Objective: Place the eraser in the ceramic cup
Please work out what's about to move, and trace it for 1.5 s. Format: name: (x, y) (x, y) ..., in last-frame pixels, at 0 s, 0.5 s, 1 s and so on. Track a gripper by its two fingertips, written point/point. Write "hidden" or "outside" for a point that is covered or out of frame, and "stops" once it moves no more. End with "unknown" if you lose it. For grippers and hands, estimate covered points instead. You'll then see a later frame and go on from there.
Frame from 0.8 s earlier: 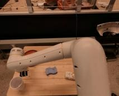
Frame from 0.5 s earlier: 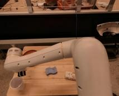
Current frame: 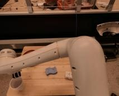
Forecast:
black and white striped eraser: (17, 75) (7, 79) hidden hidden
robot's right gripper: (17, 73)/(15, 74) (11, 76)/outside (14, 77)/outside (19, 78)/(1, 87)

